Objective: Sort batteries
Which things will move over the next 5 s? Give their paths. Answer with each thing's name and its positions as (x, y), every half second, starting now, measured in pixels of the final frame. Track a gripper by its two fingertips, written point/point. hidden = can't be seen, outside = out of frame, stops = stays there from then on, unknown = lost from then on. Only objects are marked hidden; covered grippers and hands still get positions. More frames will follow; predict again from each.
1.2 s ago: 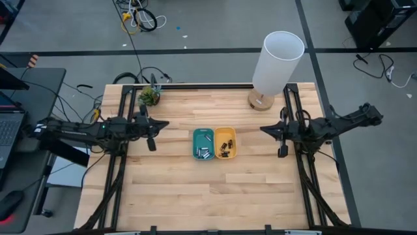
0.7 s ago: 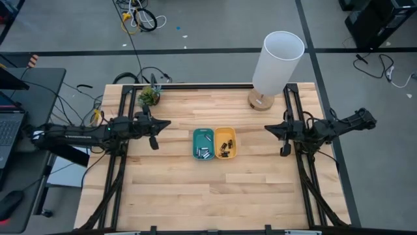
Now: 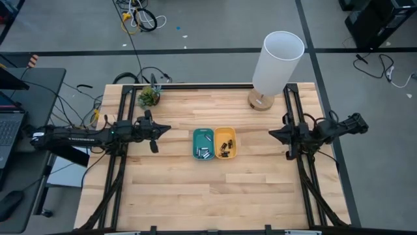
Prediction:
robot's left gripper: (171, 127)/(171, 127) (170, 129)/(170, 129) (165, 130)/(165, 130) stops

